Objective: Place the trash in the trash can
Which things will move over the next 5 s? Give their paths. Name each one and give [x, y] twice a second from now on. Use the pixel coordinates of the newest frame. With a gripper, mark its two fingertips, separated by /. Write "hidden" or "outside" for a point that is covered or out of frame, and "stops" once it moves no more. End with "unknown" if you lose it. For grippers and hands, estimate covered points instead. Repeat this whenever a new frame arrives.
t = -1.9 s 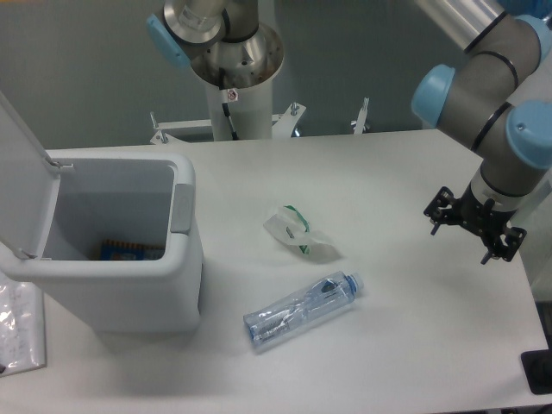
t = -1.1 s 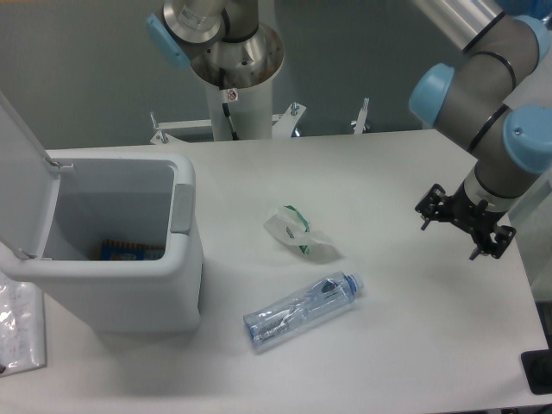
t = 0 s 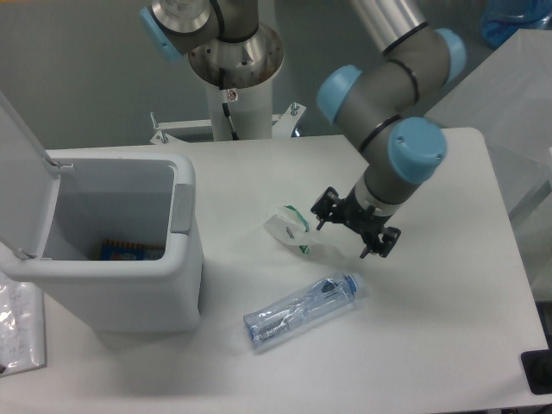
white plastic wrapper: [299, 235] [299, 235] [299, 233] [299, 232] [297, 231] [288, 231] [198, 207] [137, 218] [145, 247] [155, 252] [155, 252]
gripper: [359, 251]/[319, 226] [344, 258]/[309, 229] [321, 252]/[301, 233] [308, 235]/[308, 235] [307, 226]/[307, 226] [303, 235]/[303, 235] [219, 220]/[219, 220] [150, 197]/[144, 191] [167, 219]/[122, 173] [292, 272]/[239, 233] [355, 319]/[307, 290]

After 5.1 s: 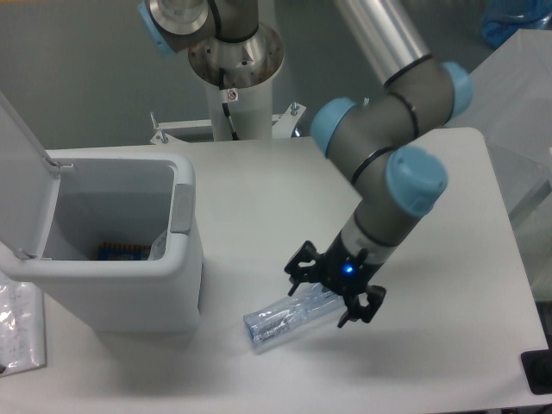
clear plastic bottle: [303, 310] [303, 310] [303, 311] [303, 314] [288, 316] [308, 323] [331, 316] [338, 285] [274, 254] [161, 235] [71, 225]
gripper: [344, 324]/[298, 295] [305, 327]/[266, 297] [299, 335]/[261, 305] [287, 342]/[249, 313] [283, 347]/[263, 333] [309, 356]/[287, 342] [355, 367]/[325, 351] [361, 339]/[323, 317] [286, 276]/[246, 246] [102, 246]/[68, 207] [53, 251]/[24, 211]

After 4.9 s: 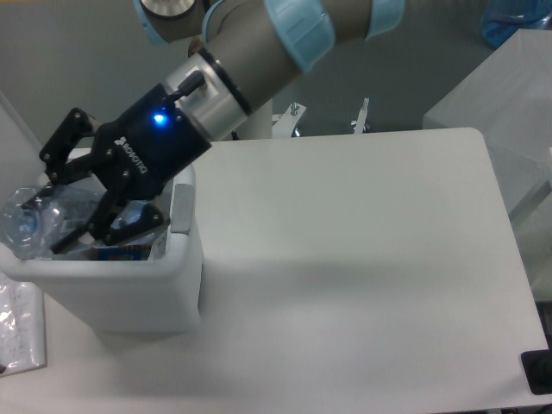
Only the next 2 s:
clear plastic bottle: [73, 221] [63, 238] [113, 234] [144, 230] [144, 230]
gripper: [62, 254]/[33, 216] [57, 249]/[25, 203] [121, 253]/[78, 195] [309, 274]/[252, 238] [435, 325]/[375, 304]

